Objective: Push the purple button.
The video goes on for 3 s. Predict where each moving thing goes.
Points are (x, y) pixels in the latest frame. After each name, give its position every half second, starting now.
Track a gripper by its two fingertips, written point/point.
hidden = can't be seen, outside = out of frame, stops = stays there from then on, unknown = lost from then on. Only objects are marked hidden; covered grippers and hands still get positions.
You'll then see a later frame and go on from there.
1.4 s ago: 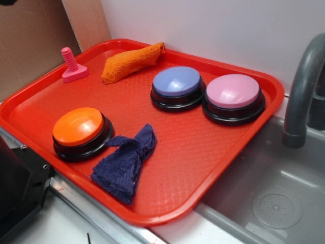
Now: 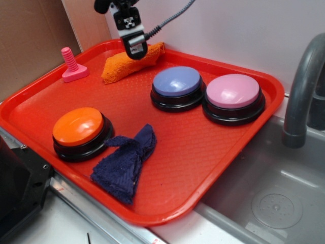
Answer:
robot's right gripper: (135, 37)/(144, 53) (135, 37)/(143, 54) (166, 65)/(177, 85) (174, 71)/(186, 89) (170, 71)/(181, 91) (164, 46)/(175, 69) (158, 33)/(169, 55)

